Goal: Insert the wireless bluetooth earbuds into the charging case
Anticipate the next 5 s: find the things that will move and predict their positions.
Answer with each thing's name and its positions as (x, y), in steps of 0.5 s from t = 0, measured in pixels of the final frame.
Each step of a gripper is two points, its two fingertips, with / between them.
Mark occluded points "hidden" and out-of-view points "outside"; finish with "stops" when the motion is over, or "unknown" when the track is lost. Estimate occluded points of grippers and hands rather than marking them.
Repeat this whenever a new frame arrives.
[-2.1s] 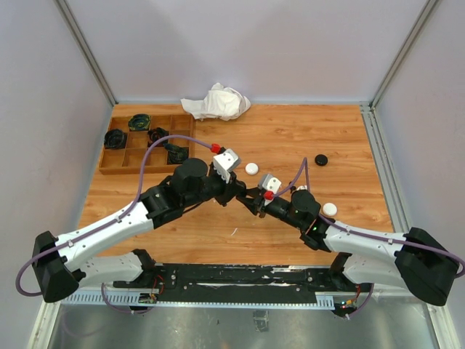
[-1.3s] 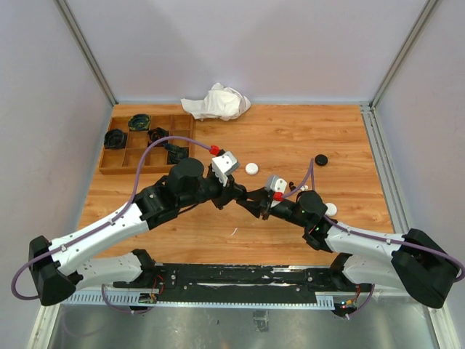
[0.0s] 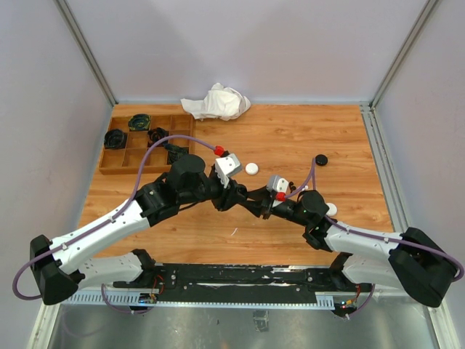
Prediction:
black charging case: (240, 192) (240, 192) (240, 191) (247, 186) (259, 182) (263, 182) stops
robot's left gripper: (239, 188)/(245, 198) (243, 189)/(248, 200) (239, 186)/(247, 197) (227, 177)/(240, 186) (218, 184)/(233, 187) (219, 185)/(232, 187) (227, 188)/(238, 191) (228, 197)/(239, 200) (224, 192)/(235, 195) (219, 197)/(227, 199) (219, 197)/(226, 199)
robot's right gripper: (236, 200)/(239, 195) (235, 202)/(237, 196) (236, 199)/(238, 194) (242, 193)/(245, 188) (257, 188)/(261, 184) (260, 187)/(264, 183) stops

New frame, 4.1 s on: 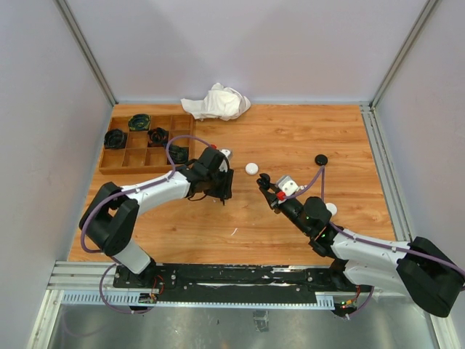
black charging case: (264, 180) (264, 181) (264, 181) (264, 182) (264, 182) (264, 182) (263, 183) (261, 185) (255, 187) (251, 186) (251, 183)
robot's left gripper: (221, 194)/(231, 196) (219, 197)/(227, 199) (220, 198)/(227, 199) (221, 199)/(228, 200) (224, 199)/(231, 200) (223, 199)/(229, 201) (225, 200)/(228, 201) (224, 188)/(227, 189) (228, 175)/(231, 177) (237, 175)/(239, 177) (244, 177)/(246, 180)
robot's right gripper: (261, 186)/(265, 182) (261, 186)/(266, 182) (261, 187)/(266, 183) (261, 188)/(265, 184) (261, 189)/(266, 185) (261, 189)/(266, 185) (262, 189)/(266, 185) (258, 192)/(262, 187) (253, 193)/(256, 188) (247, 191)/(250, 185) (246, 190)/(249, 184)

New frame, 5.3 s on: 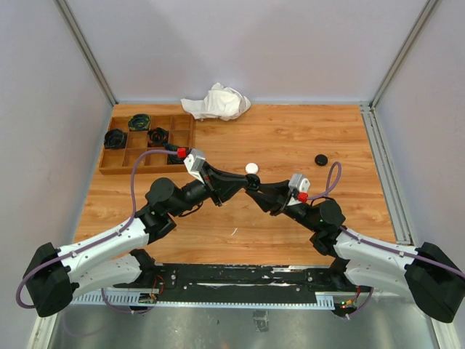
black charging case: (252, 182) (252, 182) (252, 182) (251, 183) (249, 184) (246, 186) (243, 193) (252, 197) (286, 207) (302, 213) (307, 217)
robot's left gripper: (245, 177)/(247, 180) (246, 176)/(247, 178) (247, 177)/(249, 180) (245, 179)/(247, 182) (240, 176)/(249, 186) (241, 183)/(247, 193) (243, 185)/(247, 195) (228, 177)/(238, 187) (186, 174)/(207, 176) (174, 174)/(196, 176) (176, 174)/(197, 177)
robot's right gripper: (247, 189)/(250, 184) (246, 190)/(249, 185) (246, 190)/(249, 185) (246, 190)/(249, 185) (246, 191)/(249, 186) (242, 192)/(244, 186) (239, 198)/(241, 192) (244, 203)/(247, 199) (285, 206)/(290, 205) (304, 219)/(315, 225) (298, 205)/(317, 208)

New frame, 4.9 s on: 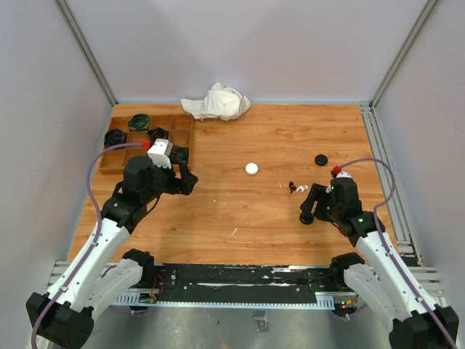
white charging case: (251, 169) (251, 169) (251, 169) hidden hidden hidden (237, 186) hidden hidden hidden (220, 189)
robot's left gripper: (175, 174)/(197, 177) (180, 175)/(201, 179) (178, 175)/(198, 178) (179, 176)/(200, 179) (182, 178)/(202, 181) (185, 178)/(204, 182) (198, 184)/(212, 187) (217, 197)/(225, 200) (225, 201)/(228, 203) (224, 197)/(226, 199) (221, 187)/(223, 192)
robot's right gripper: (302, 207)/(319, 211) (260, 184)/(280, 178) (245, 175)/(262, 167) (245, 177)/(257, 170) (244, 176)/(256, 168) (242, 178)/(249, 170) (237, 193)/(241, 181) (231, 205)/(230, 190) (230, 207)/(226, 192) (232, 211)/(227, 185) (229, 210)/(231, 184)

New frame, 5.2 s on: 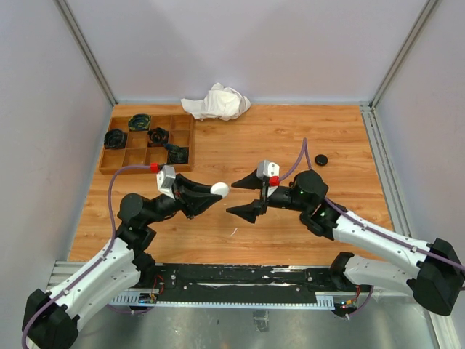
white charging case: (219, 190) (219, 192) (219, 193) (223, 194) (232, 191) (238, 195) (240, 196) stops
robot's left gripper: (220, 189)/(221, 194) (220, 191)/(221, 197) (221, 192)/(222, 198) (222, 195)/(222, 201) (223, 189)/(226, 205) (233, 188)/(235, 204) (235, 191)/(236, 204) (237, 193)/(237, 203) (238, 197)/(238, 199) (236, 199)/(236, 203) (236, 200)/(237, 204)
robot's right gripper: (227, 208)/(231, 185) (224, 196)/(226, 179) (221, 196)/(221, 185) (223, 196)/(223, 191) (234, 191)/(234, 185) (240, 197)/(240, 191) (241, 198)/(241, 192) (239, 198)/(240, 192) (239, 200)/(240, 189) (241, 200)/(243, 185) (242, 198)/(245, 184)

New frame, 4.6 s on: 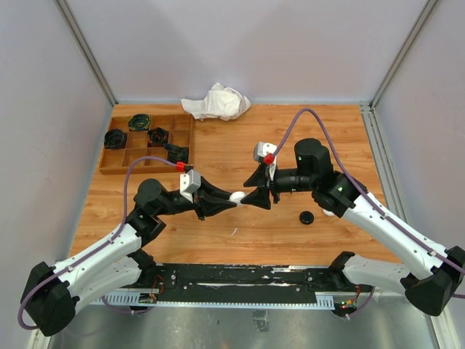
white charging case: (238, 198) (239, 199) (236, 198) (230, 197) (227, 196) (228, 197) (228, 198) (229, 199) (229, 200) (229, 197) (225, 190)
robot's left gripper: (236, 199)/(236, 204) (236, 202)/(237, 206) (234, 200)/(235, 204) (227, 198)/(229, 202) (224, 199)/(226, 203) (225, 201)/(227, 204) (225, 202)/(227, 205) (226, 203)/(228, 206) (226, 204)/(228, 207) (226, 201)/(228, 205) (222, 193)/(225, 197)
robot's right gripper: (241, 199)/(244, 185) (243, 194)/(247, 180) (248, 184)/(257, 168) (287, 182)/(303, 178) (304, 188)/(318, 189) (306, 186)/(314, 187) (305, 185)/(311, 186) (304, 189)/(312, 190) (305, 188)/(311, 188) (304, 187)/(308, 187) (281, 169)/(285, 168)

